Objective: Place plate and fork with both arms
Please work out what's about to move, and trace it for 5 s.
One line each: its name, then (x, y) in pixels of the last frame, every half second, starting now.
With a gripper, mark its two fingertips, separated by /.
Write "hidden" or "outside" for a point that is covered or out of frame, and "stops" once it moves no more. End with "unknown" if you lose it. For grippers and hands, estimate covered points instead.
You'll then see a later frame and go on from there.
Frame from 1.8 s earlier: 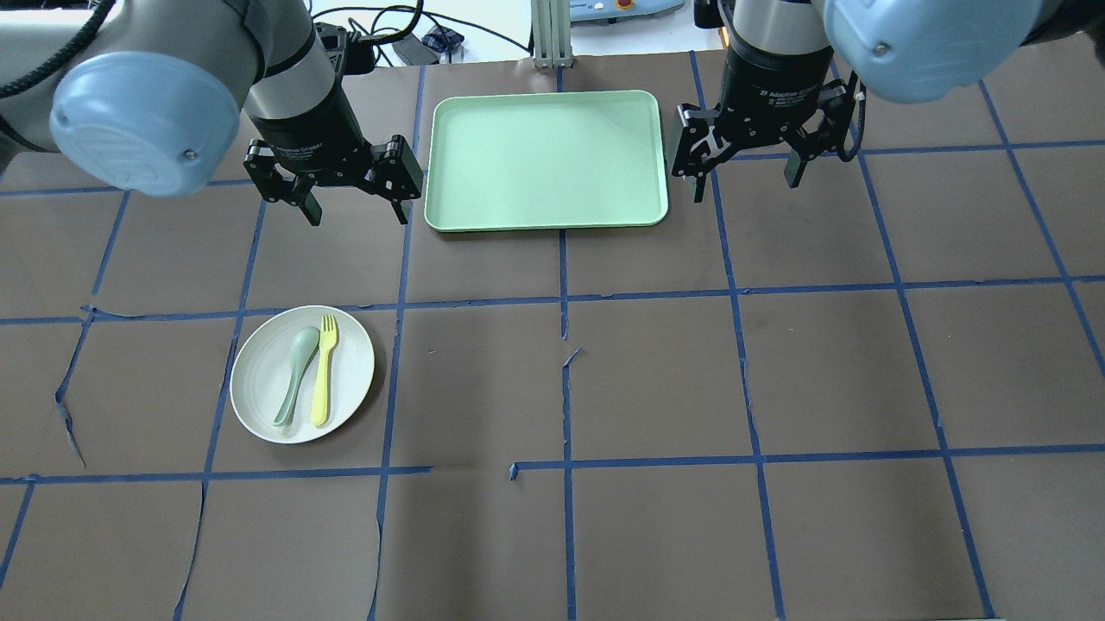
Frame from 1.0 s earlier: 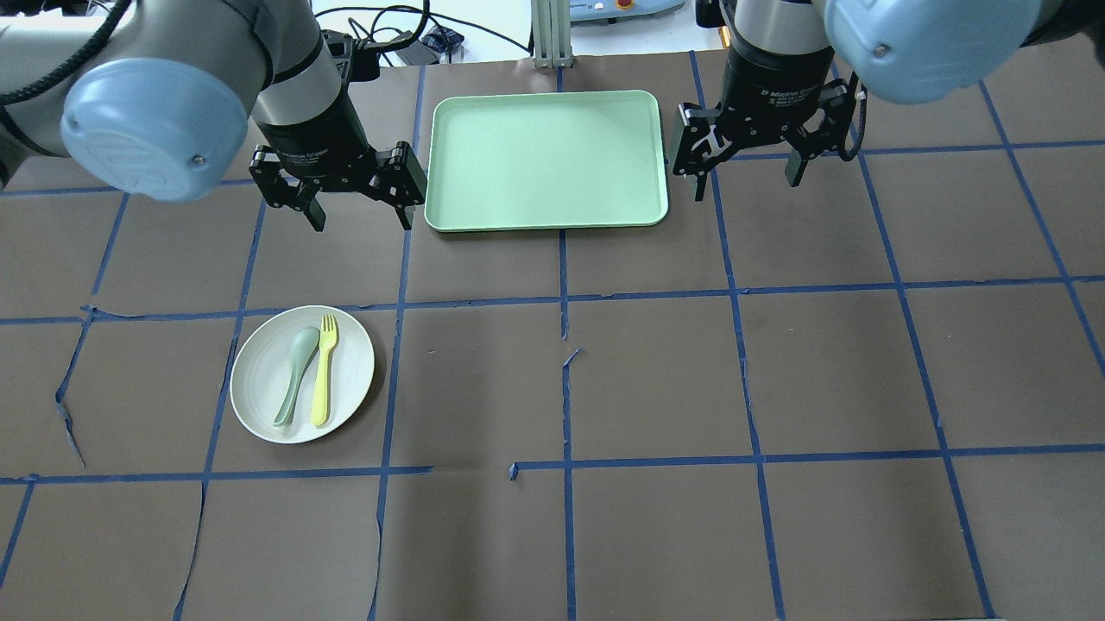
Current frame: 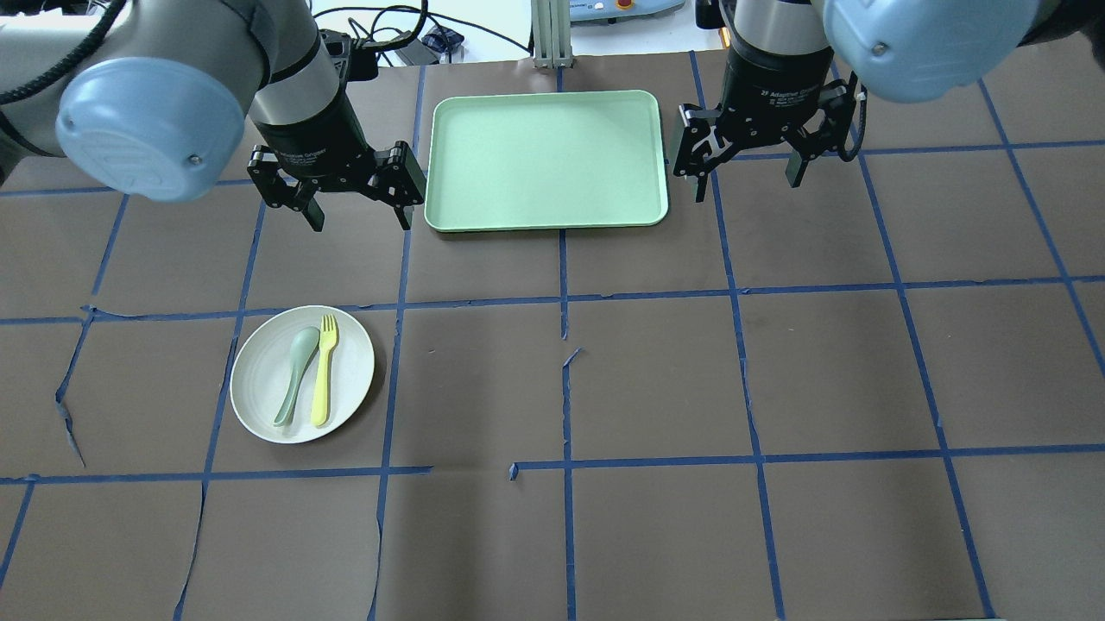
white round plate: (302, 374) (302, 374) (302, 374) (302, 374) (302, 374) (302, 374) (302, 374) (302, 374) (298, 381) (297, 373) (302, 335)
yellow plastic fork: (325, 369) (325, 369) (325, 369) (325, 369) (325, 369) (325, 369) (325, 369) (325, 369) (317, 381) (315, 376) (321, 337)
pale green spoon: (297, 373) (297, 373) (297, 373) (297, 373) (297, 373) (297, 373) (297, 373) (297, 373) (292, 381) (288, 377) (292, 342)
robot's left gripper: (325, 226)/(406, 224) (327, 228)/(407, 226) (326, 231)/(406, 230) (261, 244)/(336, 243) (184, 289)/(250, 288) (176, 337)/(232, 340) (202, 368)/(248, 371) (218, 378)/(250, 380) (234, 382)/(237, 382) (236, 371)/(238, 371) (226, 347)/(229, 347)
robot's right gripper: (701, 194)/(788, 182) (701, 194)/(787, 182) (700, 195)/(786, 183) (698, 197)/(783, 185) (698, 201)/(782, 189) (698, 212)/(781, 200) stops

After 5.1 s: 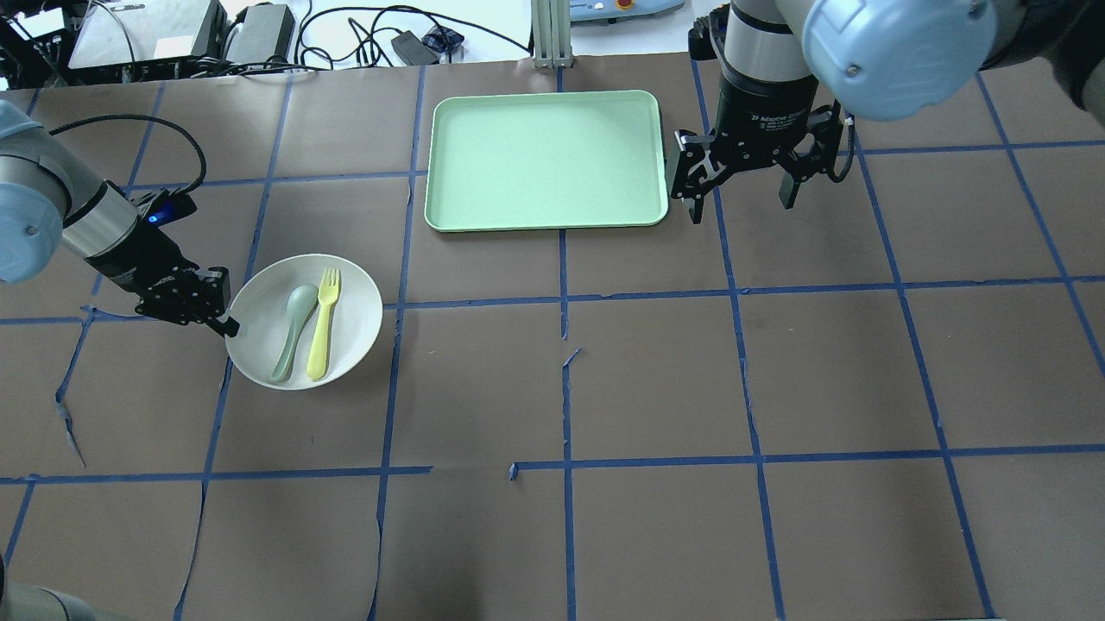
white round plate: (304, 321) (395, 235) (479, 180) (525, 158) (554, 148) stops
yellow plastic fork: (323, 323) (410, 235) (491, 178) (536, 156) (564, 146) (566, 153) stops
pale green spoon: (293, 330) (384, 247) (467, 192) (513, 169) (542, 158) stops
robot's left gripper: (234, 333)/(237, 332) (329, 254)/(331, 253) (417, 202)/(419, 201) (479, 168)/(482, 167) (496, 170)/(498, 169) (498, 172)/(500, 171) (481, 172)/(515, 156) (422, 175)/(478, 161) (322, 202)/(388, 206) (267, 222)/(340, 226) (244, 234)/(324, 238)
robot's right gripper: (699, 216)/(782, 203) (699, 219)/(782, 206) (699, 220)/(783, 207) (699, 220)/(782, 207) (698, 219)/(781, 207) (697, 217)/(780, 204) (695, 214)/(778, 201) (677, 180)/(755, 169) (655, 154)/(725, 147) (616, 126)/(679, 120) (586, 135)/(642, 132)

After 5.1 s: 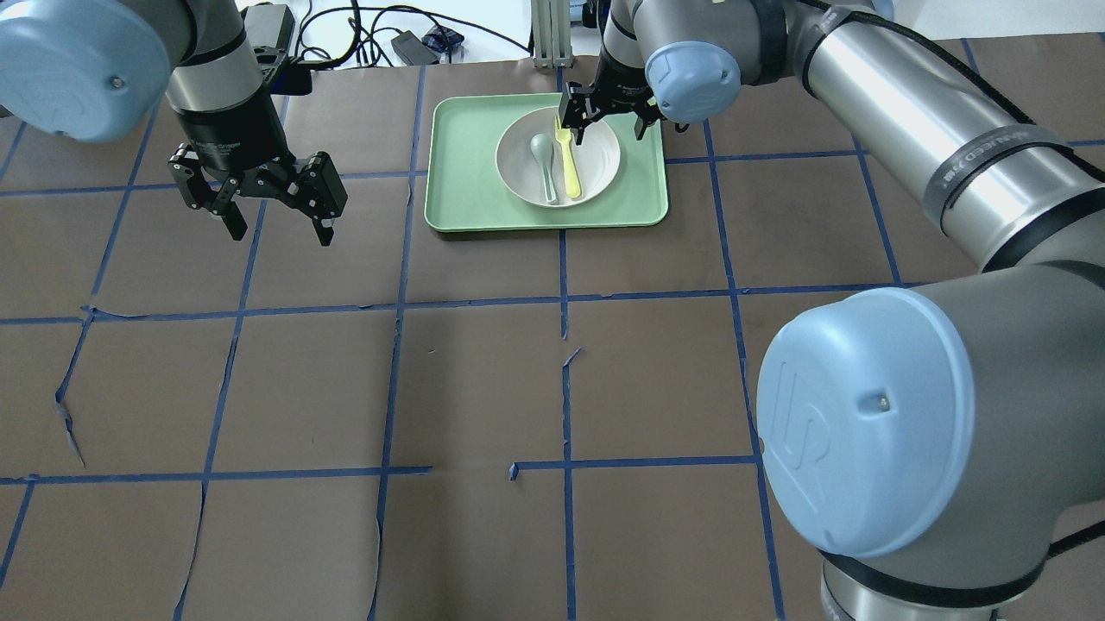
robot's left gripper: (246, 237)/(326, 242) (261, 260)/(340, 262) (280, 265)/(360, 268) (282, 265)/(362, 269) (281, 263)/(361, 267) (281, 262)/(360, 265) (280, 258)/(359, 262) stops
robot's right gripper: (582, 137)/(637, 134) (578, 138)/(615, 135) (566, 142)/(599, 140) (556, 157)/(587, 155) (559, 163)/(585, 160) (564, 169)/(587, 166) (566, 168)/(586, 166) (576, 163)/(576, 163) (565, 164)/(582, 163) stops

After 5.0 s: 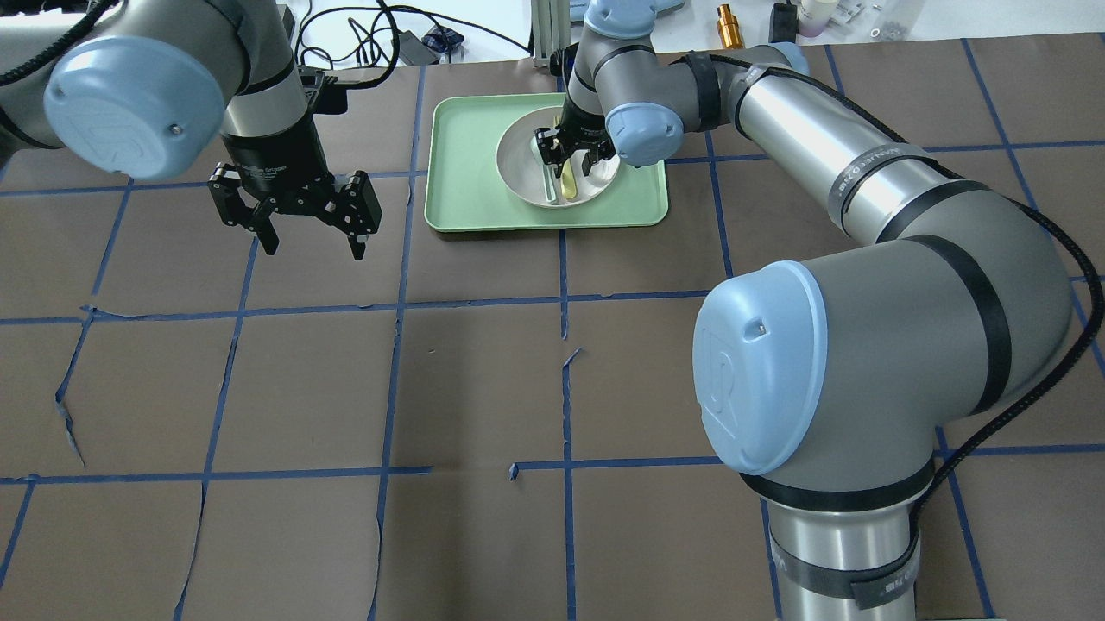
yellow plastic fork: (565, 159) (565, 158) (569, 156) (568, 148) (580, 134) (612, 125) (640, 130) (635, 144) stops
robot's left gripper: (278, 251)/(358, 255) (278, 250)/(358, 254) (277, 250)/(357, 254) (274, 247)/(355, 251) (271, 244)/(352, 248) (273, 245)/(354, 249) (278, 250)/(358, 254) (281, 253)/(361, 257) (282, 255)/(362, 258) (281, 246)/(361, 249) (294, 229)/(372, 231)
robot's right gripper: (561, 170)/(586, 169) (560, 172)/(588, 170) (568, 173)/(582, 172) (569, 169)/(582, 168) (571, 153)/(584, 152) (618, 137)/(632, 136) (639, 149)/(653, 149) (634, 160)/(647, 161) (625, 155)/(667, 155) (650, 148)/(714, 144) (716, 162)/(794, 155)

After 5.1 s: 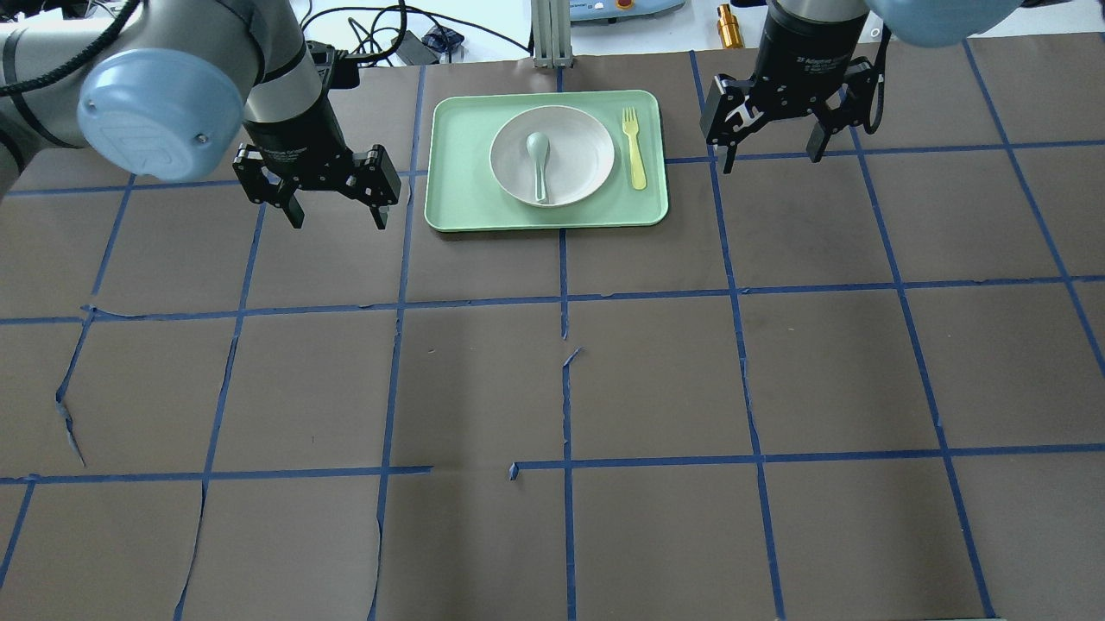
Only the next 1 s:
robot's left gripper: (303, 225)/(380, 225) (346, 230)/(423, 227) (333, 236)/(416, 235)
robot's right gripper: (727, 167)/(808, 158) (723, 185)/(810, 174) (708, 204)/(791, 193)

